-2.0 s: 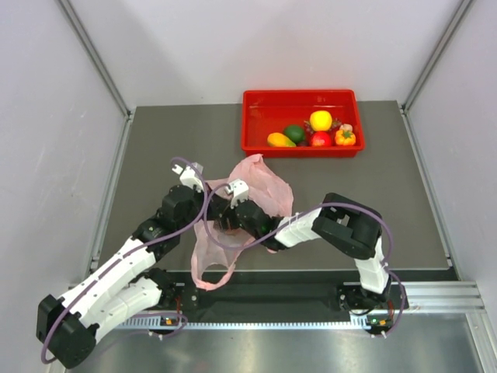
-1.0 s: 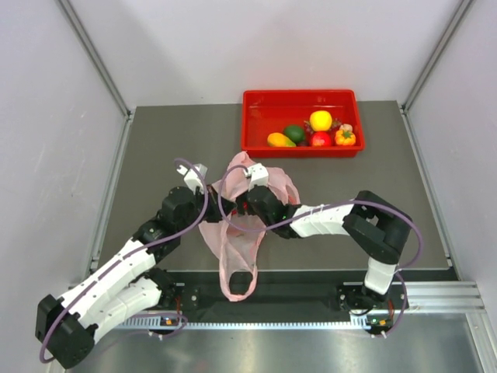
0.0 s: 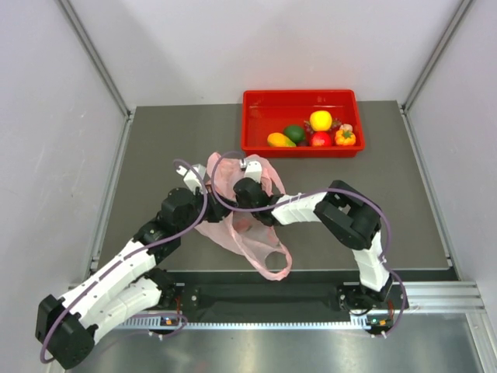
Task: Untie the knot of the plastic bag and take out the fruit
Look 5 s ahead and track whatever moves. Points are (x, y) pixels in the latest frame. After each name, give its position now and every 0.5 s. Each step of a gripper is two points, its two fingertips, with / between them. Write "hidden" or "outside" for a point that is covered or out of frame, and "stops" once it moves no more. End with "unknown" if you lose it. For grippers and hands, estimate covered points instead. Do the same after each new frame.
red chili pepper: hidden (260, 218) (265, 226) (287, 227) (300, 138) hidden (297, 128) stops
round yellow citrus fruit: (321, 120) (321, 120) (321, 120) (321, 120) hidden (321, 120) hidden (337, 123) stops
robot's left gripper: (236, 204)/(236, 204) (234, 205)/(234, 205) (235, 207)/(235, 207) (237, 205)/(237, 205) (239, 205)/(239, 205) (241, 203)/(241, 203) (234, 203)/(234, 203) (228, 202)/(228, 202) (200, 191)/(224, 188) (193, 204)/(219, 198) (209, 207)/(210, 207)
robot's right gripper: (235, 195)/(247, 193) (256, 198)/(258, 198) (265, 218)/(267, 217) (288, 235)/(289, 233) (306, 135)/(308, 134) (302, 108)/(305, 107) (297, 120)/(322, 115) (271, 181)/(272, 180) (248, 225)/(249, 224) (233, 222)/(244, 211) (229, 221)/(242, 209)

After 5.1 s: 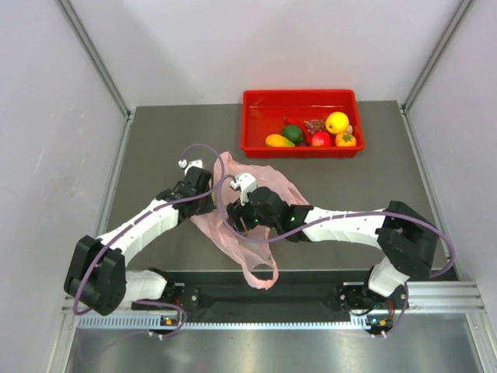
pink plastic bag: (248, 213) (248, 209) (249, 202) (246, 196) (254, 211) (255, 221) (257, 223) (256, 217) stops
robot's left gripper: (209, 206)/(209, 206) (210, 211)/(210, 211) (214, 213)/(214, 213) (217, 215)/(217, 215) (220, 211)/(220, 211) (229, 210)/(229, 210) (224, 213)/(224, 213) (215, 208)/(215, 208) stops
robot's right gripper: (228, 220)/(242, 209) (229, 214)/(248, 201) (228, 201)/(249, 188) (225, 194)/(231, 190) (248, 208)/(257, 201) (261, 218)/(269, 210) (257, 226)/(265, 218) (265, 243)/(281, 225) (253, 233)/(271, 215) (243, 226)/(262, 210) (248, 228)/(258, 219)

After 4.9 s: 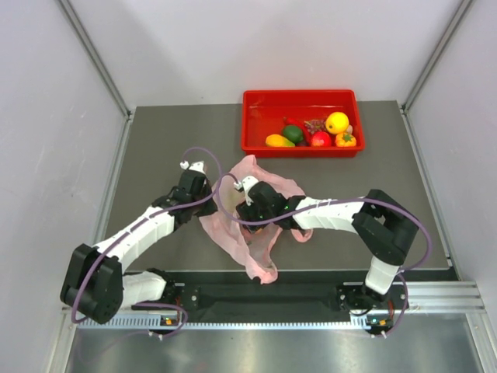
pink plastic bag: (253, 215) (256, 215) (259, 215) (260, 213) (256, 206) (250, 212) (244, 218) (238, 221) stops
peach: (253, 224) (275, 199) (299, 153) (308, 126) stops
green pear: (234, 199) (237, 198) (242, 196) (248, 198) (262, 209) (260, 215) (251, 230) (249, 235) (248, 234) (247, 232) (251, 238)
robot's left gripper: (215, 207)/(215, 207) (215, 206)/(215, 206) (222, 200)/(222, 200) (227, 195)/(227, 195) (233, 168)/(233, 168) (231, 186)/(231, 186) (218, 202)/(218, 202) (214, 212)/(214, 212) (218, 214)/(218, 214) stops
robot's right gripper: (245, 225)/(256, 216) (267, 235)/(276, 222) (297, 148)/(312, 142) (303, 119)/(317, 118) (301, 118)/(326, 117) (299, 137)/(325, 131) (281, 205)/(281, 205) (260, 244)/(268, 234) (244, 238)/(264, 219) (238, 232)/(258, 214) (243, 233)/(257, 221)

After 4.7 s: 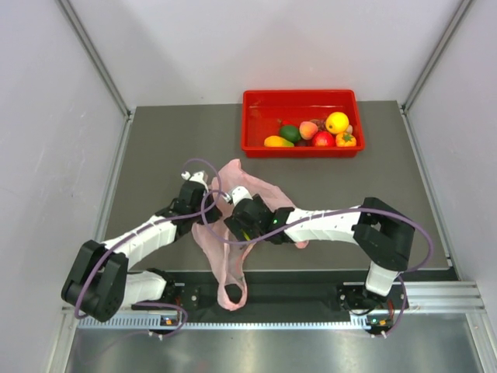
pink plastic bag: (239, 221) (241, 221) (245, 221) (249, 221) (252, 221) (252, 220) (251, 220) (252, 217) (255, 213) (257, 209) (249, 211)
green pear: (247, 232) (254, 242) (278, 195) (303, 112) (304, 114) (290, 111) stops
robot's left gripper: (220, 214)/(220, 214) (221, 213)/(221, 213) (223, 213)/(223, 213) (227, 214)/(227, 214) (229, 213)/(229, 213) (230, 209)/(230, 209) (231, 208)/(231, 208) (232, 203)/(232, 203) stops
robot's right gripper: (240, 233)/(258, 218) (249, 241)/(262, 227) (276, 191)/(290, 179) (298, 106)/(316, 107) (296, 113)/(320, 113) (297, 155)/(321, 147) (281, 230)/(281, 230) (264, 228)/(283, 213) (253, 208)/(274, 195) (260, 203)/(263, 201) (278, 208)/(279, 207)

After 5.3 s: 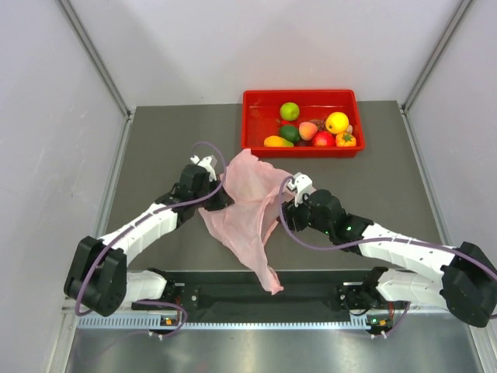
pink plastic bag: (248, 211) (255, 204) (252, 222) (241, 230) (240, 231) (245, 230) (247, 229) (247, 226) (252, 220) (255, 217) (257, 218)
yellow starfruit: hidden hidden hidden (266, 210) (265, 215) (263, 215) hidden (269, 223) (271, 215) (270, 156) (293, 112)
robot's left gripper: (232, 201)/(232, 201) (249, 170)/(249, 170) (244, 196)/(244, 196) (223, 217)/(223, 217) (226, 217)/(226, 217) (229, 215)/(229, 215) (230, 216)/(230, 216) (231, 214)/(231, 214) (235, 207)/(235, 207) (236, 208)/(236, 208) (239, 208)/(239, 208)
robot's right gripper: (278, 217)/(289, 208) (272, 225)/(290, 213) (268, 221)/(288, 208) (256, 219)/(276, 205) (251, 212)/(273, 198) (254, 216)/(274, 205) (256, 212)/(270, 206) (263, 225)/(276, 215) (272, 224)/(278, 207) (265, 152)/(277, 143) (288, 112)/(303, 110)

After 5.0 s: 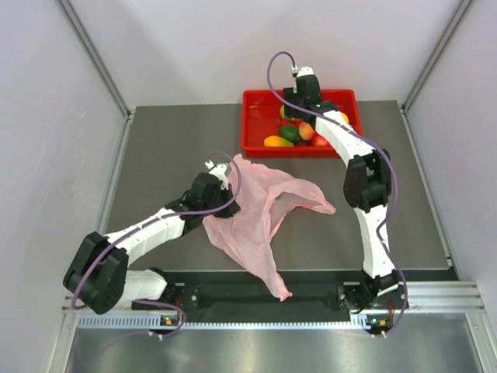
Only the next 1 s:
green pear: (290, 111) (279, 108) (279, 110)
yellow starfruit: (294, 111) (301, 115) (308, 111)
robot's left gripper: (239, 208)/(239, 208) (237, 207)/(239, 207) (226, 196)/(246, 197)
robot's right gripper: (288, 112)/(303, 110) (290, 121)/(313, 118) (313, 116)/(341, 109)

